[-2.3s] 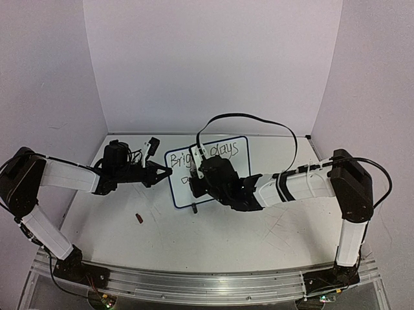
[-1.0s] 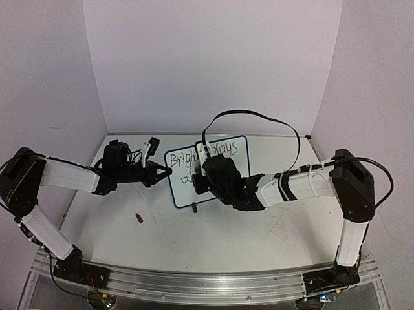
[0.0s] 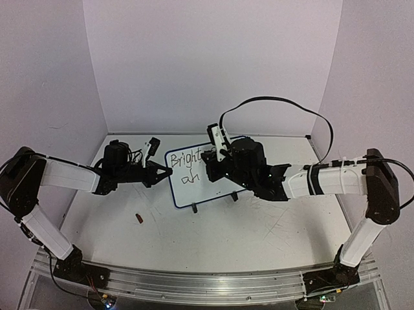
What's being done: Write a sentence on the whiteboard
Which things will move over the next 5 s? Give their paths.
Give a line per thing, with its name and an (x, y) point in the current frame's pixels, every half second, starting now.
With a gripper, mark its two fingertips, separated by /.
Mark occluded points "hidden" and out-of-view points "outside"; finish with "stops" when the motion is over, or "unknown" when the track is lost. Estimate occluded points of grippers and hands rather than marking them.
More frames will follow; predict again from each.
white marker pen: (206, 159) (203, 168) (203, 166) (204, 168) (204, 169) (204, 171) (207, 170) (206, 169) (204, 168) (203, 167) (205, 171)
right gripper: (201, 156)/(202, 154) (197, 166)/(199, 163) (198, 164)/(200, 161) (199, 166)/(201, 163) (199, 167)/(201, 165) (200, 169)/(202, 166) (203, 168)/(205, 165) (202, 167)/(204, 165) (200, 165)/(202, 163) (199, 165)/(201, 162) (201, 168)/(203, 166)

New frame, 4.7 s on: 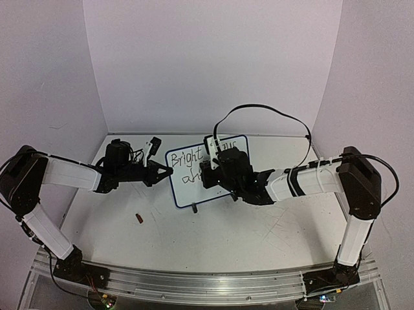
white marker pen: (204, 168) (207, 172) (212, 170) (215, 167) (212, 165) (211, 166) (211, 168) (212, 169) stops
right gripper: (199, 165)/(202, 163) (202, 170)/(205, 168) (208, 169)/(210, 166) (211, 164)/(213, 162) (208, 163)/(211, 160) (206, 164)/(209, 161) (206, 166)/(209, 164) (208, 167)/(210, 164) stops

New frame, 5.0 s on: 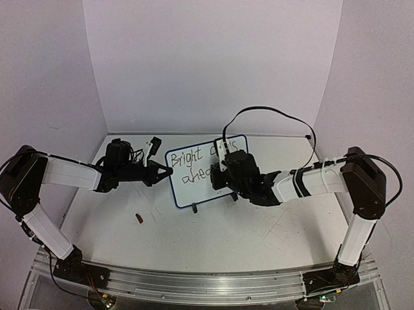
white marker pen: (214, 169) (221, 161) (221, 164) (219, 163) (216, 169) (218, 166) (218, 160) (219, 158) (219, 158) (220, 164) (224, 166)
right gripper: (210, 167)/(213, 165) (217, 158)/(220, 156) (218, 161)/(221, 159) (215, 160)/(218, 158) (212, 166)/(215, 164) (214, 164)/(217, 162) (215, 157)/(218, 155) (216, 155)/(218, 153) (216, 154)/(219, 152) (217, 161)/(219, 158) (221, 163)/(223, 161)

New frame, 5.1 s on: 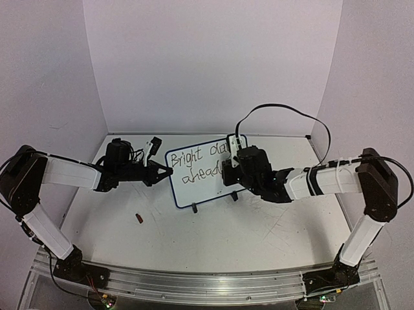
white marker pen: (225, 166) (229, 159) (226, 161) (223, 163) (223, 163) (224, 164) (225, 164) (226, 164) (225, 166) (224, 167) (234, 164)
right gripper: (222, 163)/(224, 161) (225, 156)/(228, 154) (223, 158)/(225, 156) (219, 160)/(221, 158) (219, 160)/(222, 158) (220, 160)/(223, 158) (222, 161)/(224, 159) (223, 161)/(225, 160) (222, 163)/(224, 161) (221, 165)/(223, 163) (231, 160)/(233, 159)

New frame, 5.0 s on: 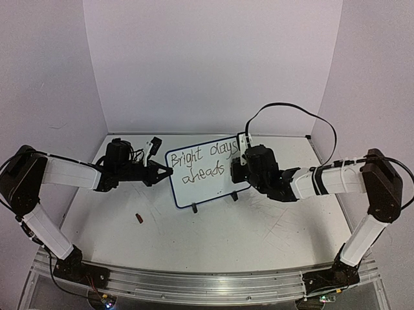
white marker pen: (235, 163) (235, 164) (233, 165) (230, 166) (245, 158) (258, 151) (259, 153) stops
left gripper: (173, 169)/(173, 172) (173, 169)/(173, 172) (173, 169)/(173, 172) (173, 169)/(173, 172) (168, 166)/(168, 169) (162, 166)/(163, 170) (147, 194)/(153, 195) (135, 218)/(144, 216) stops
right gripper: (232, 160)/(234, 158) (232, 161)/(235, 159) (230, 162)/(232, 160) (226, 163)/(229, 161) (239, 154)/(241, 151) (251, 146)/(252, 144) (252, 149)/(254, 147) stops

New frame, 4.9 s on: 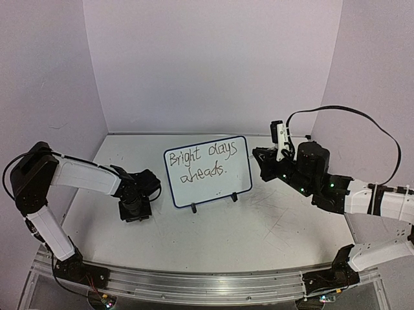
white marker pen: (259, 156) (258, 156) (225, 158) (201, 174) (199, 175) (197, 176) (193, 178) (190, 180) (186, 184) (182, 190) (190, 188)
red marker cap: (139, 217) (136, 218) (177, 201) (182, 191) (183, 190) (183, 190) (181, 191) (179, 191) (176, 194) (173, 198) (181, 200)
left gripper: (136, 216)/(142, 216) (134, 217)/(139, 217) (177, 200)/(179, 203) (181, 188)/(185, 191) (181, 188)/(185, 191) (182, 187)/(186, 191) (180, 188)/(183, 191) (177, 189)/(181, 192) (174, 191)/(178, 194) (171, 196)/(175, 199) (179, 197)/(183, 201)
right gripper: (252, 152)/(254, 150) (251, 153)/(253, 150) (214, 158)/(216, 154) (192, 174)/(193, 170) (190, 175)/(192, 171) (188, 176)/(190, 172) (185, 179)/(186, 175) (181, 181)/(182, 177) (177, 185)/(178, 182) (178, 190)/(178, 184) (214, 180)/(205, 163)

